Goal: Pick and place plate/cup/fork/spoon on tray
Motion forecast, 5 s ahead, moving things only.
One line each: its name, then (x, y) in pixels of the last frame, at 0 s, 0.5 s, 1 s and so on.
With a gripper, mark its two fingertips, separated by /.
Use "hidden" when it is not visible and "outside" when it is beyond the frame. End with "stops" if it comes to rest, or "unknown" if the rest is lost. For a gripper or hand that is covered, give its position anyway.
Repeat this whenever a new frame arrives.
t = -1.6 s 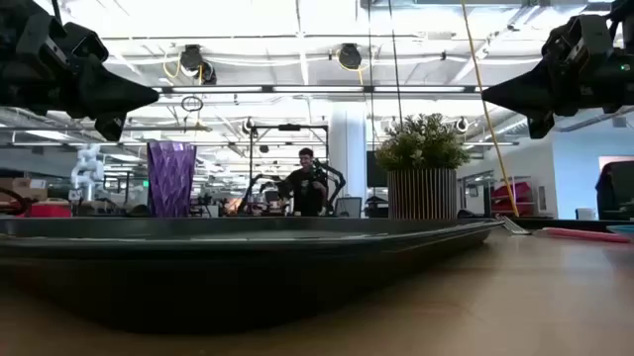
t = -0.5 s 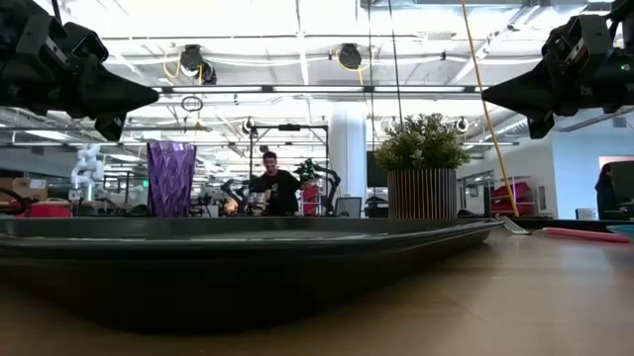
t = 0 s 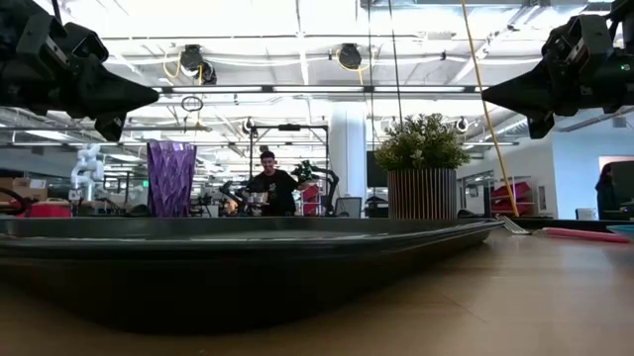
black tray: (228, 265) (228, 265) (228, 265) (228, 265) (228, 265) (228, 265) (228, 265) (222, 262) (218, 262) (229, 266) (257, 270)
robot's left gripper: (158, 101)/(157, 100) (158, 97)/(158, 96) (159, 95)/(158, 94) (159, 90)/(158, 89) (151, 15)/(150, 14) (174, 37)/(174, 36) (210, 0)/outside outside outside stops
robot's right gripper: (485, 109)/(485, 109) (485, 109)/(485, 109) (485, 109)/(485, 109) (485, 107)/(485, 107) outside/(469, 2) (452, 99)/(448, 102) (439, 173)/(438, 170) (440, 220)/(441, 217) (435, 220)/(437, 217) (428, 201)/(434, 204) (452, 232)/(457, 236)

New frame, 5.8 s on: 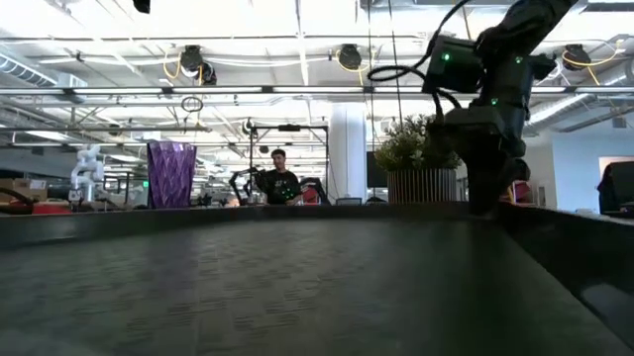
black tray: (302, 277) (315, 275) (260, 266) (228, 255) (253, 245) (260, 247) (263, 248) (263, 248) (268, 248) (279, 246) (292, 244)
robot's right gripper: (477, 215)/(479, 216) (464, 203)/(466, 204) (490, 229)/(493, 230) (514, 216)/(518, 217) (555, 220)/(560, 221) (531, 204)/(573, 212) (480, 185)/(506, 188) (452, 221)/(472, 223) (462, 232)/(476, 233) (484, 235)/(488, 236) (493, 235)/(498, 236)

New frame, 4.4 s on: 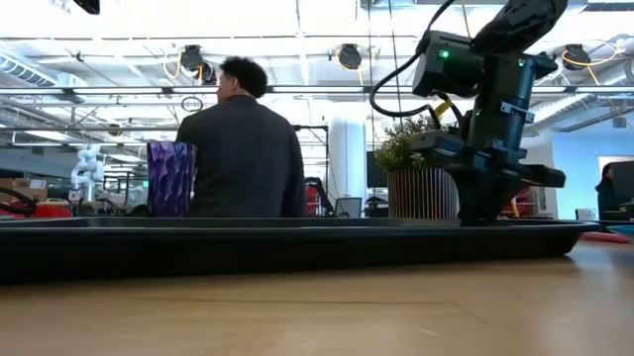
black tray: (275, 246) (291, 244) (295, 242) (299, 243) stops
robot's right gripper: (477, 234)/(481, 235) (492, 236)/(497, 236) (497, 235)/(502, 236) (513, 238)/(517, 239) (510, 238)/(515, 239) (510, 238)/(514, 239) (502, 236)/(508, 237) (480, 190)/(504, 199) (609, 168)/outside outside outside

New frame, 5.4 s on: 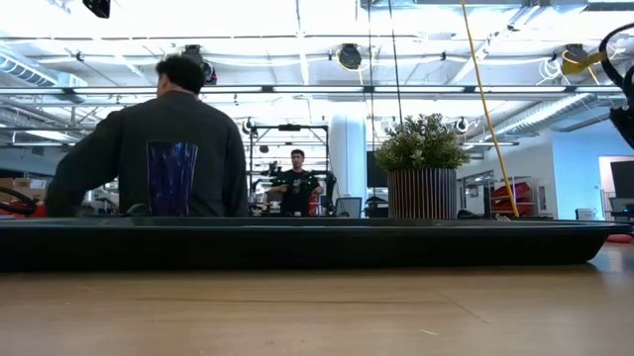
black tray: (304, 243) (301, 243) (291, 243) (285, 243) (285, 243) (286, 243) (286, 243) (286, 243) (286, 243) (286, 243) (298, 244)
blue plate: hidden hidden (628, 222) (605, 174) (517, 123) (386, 156) (314, 193) (308, 204) (304, 218) (302, 223) (309, 223)
robot's right gripper: outside outside outside outside (618, 83)/(619, 83) (459, 121)/(459, 121) (393, 169)/(393, 169) (369, 169)/(379, 180) (356, 160)/(367, 173) (372, 202)/(375, 211) (446, 216)/(454, 216)

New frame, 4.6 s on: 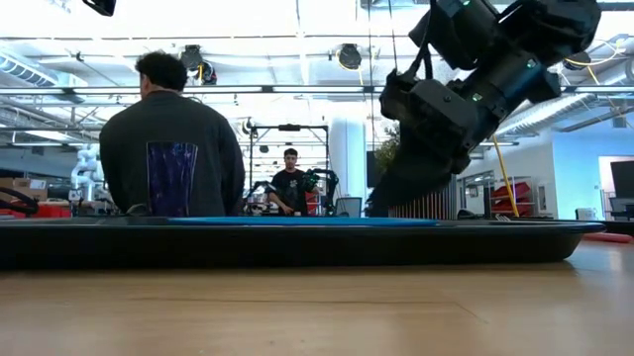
black tray: (286, 243) (301, 244) (317, 245) stops
blue plate: (302, 223) (311, 223) (321, 223) (321, 223) (322, 223) (322, 223) (322, 223) (322, 223) (322, 223) (322, 223) (315, 223)
robot's right gripper: (372, 205)/(376, 211) (460, 220)/(468, 220) (485, 224)/(493, 226) (437, 191)/(443, 193) (484, 204)/(479, 208) (486, 183)/(476, 192) (442, 117)/(439, 142) (511, 145)/(497, 159) (554, 226)/(531, 224) (499, 246)/(483, 241) (468, 237)/(456, 234)

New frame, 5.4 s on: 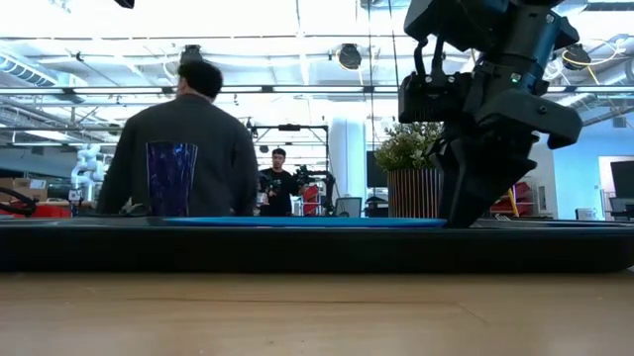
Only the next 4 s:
blue plate: (304, 223) (292, 223) (281, 223) stops
robot's left gripper: outside outside outside (176, 20)/(176, 20) (181, 45)/(182, 45) (195, 45)/(199, 44) (185, 77)/(188, 79) (158, 118)/(163, 117) (161, 147)/(165, 146)
robot's right gripper: (453, 234)/(443, 231) (443, 229)/(434, 227) (429, 222)/(420, 221) (451, 226)/(442, 222) (376, 131)/(377, 130) (412, 103)/(406, 109) (448, 66)/(437, 76) (449, 77)/(438, 83) (443, 92)/(434, 97)

